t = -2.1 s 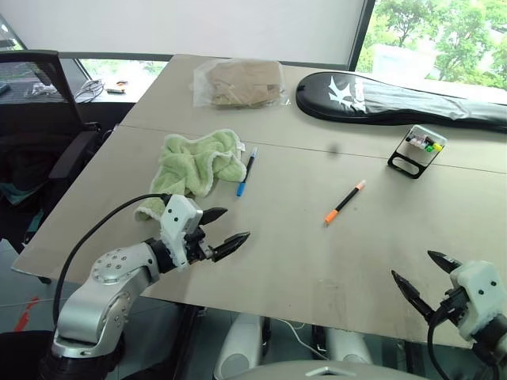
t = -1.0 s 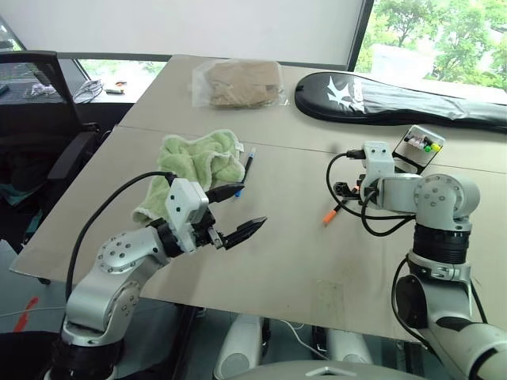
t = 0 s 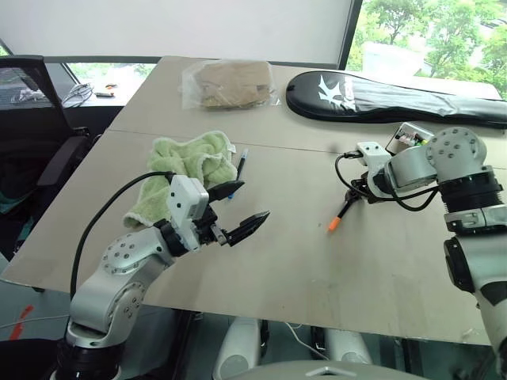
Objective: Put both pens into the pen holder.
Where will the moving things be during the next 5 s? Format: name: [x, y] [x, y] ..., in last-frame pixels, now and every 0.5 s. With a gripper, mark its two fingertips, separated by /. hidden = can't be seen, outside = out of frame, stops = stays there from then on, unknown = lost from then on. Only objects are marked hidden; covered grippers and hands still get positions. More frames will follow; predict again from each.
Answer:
black pen with orange cap: [345, 207] [355, 214] [358, 216] [360, 213] [385, 147] [403, 105] [406, 107] [406, 114] [402, 124] [400, 144] [398, 145]
left gripper: [245, 182]/[270, 211] [242, 184]/[268, 212] [241, 184]/[267, 213] [243, 185]/[269, 215] [250, 178]/[275, 208] [259, 169]/[284, 201] [265, 163]/[291, 194] [264, 158]/[289, 189] [261, 163]/[286, 193] stops
right gripper: [346, 196]/[353, 199] [347, 201]/[354, 200] [344, 203]/[351, 200] [341, 198]/[348, 194] [377, 126]/[386, 123] [403, 79]/[413, 77] [406, 81]/[416, 79] [406, 89]/[417, 89] [398, 95]/[443, 86] [399, 118]/[443, 116] [395, 121]/[440, 117]

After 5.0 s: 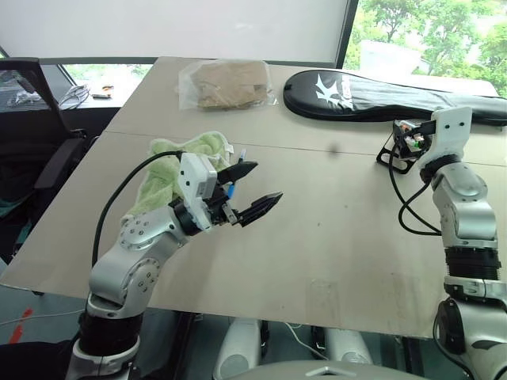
black pen with orange cap: [398, 145] [403, 146] [406, 146] [407, 146] [407, 146] [408, 147] [411, 148] [406, 146] [406, 146] hidden [406, 146]
black pen with blue cap: [236, 173] [242, 173] [244, 171] [246, 169] [246, 169] [249, 168] [270, 166] [308, 175] [326, 176] [372, 153] [432, 112]
left gripper: [258, 164]/[283, 193] [223, 173]/[255, 179] [219, 185]/[241, 193] [223, 182]/[246, 190] [218, 182]/[237, 189] [229, 181]/[242, 186] [252, 183]/[256, 188] [279, 192]/[284, 199] [284, 191]/[289, 203] [282, 164]/[297, 193] [290, 146]/[312, 175]
right gripper: [395, 121]/[440, 117] [331, 169]/[360, 145] [328, 178]/[356, 156] [319, 187]/[347, 170] [316, 198]/[341, 173] [324, 222]/[341, 184] [318, 204]/[340, 177] [298, 177]/[317, 171] [311, 165]/[324, 163] [358, 143]/[369, 140] [418, 105]/[435, 101]

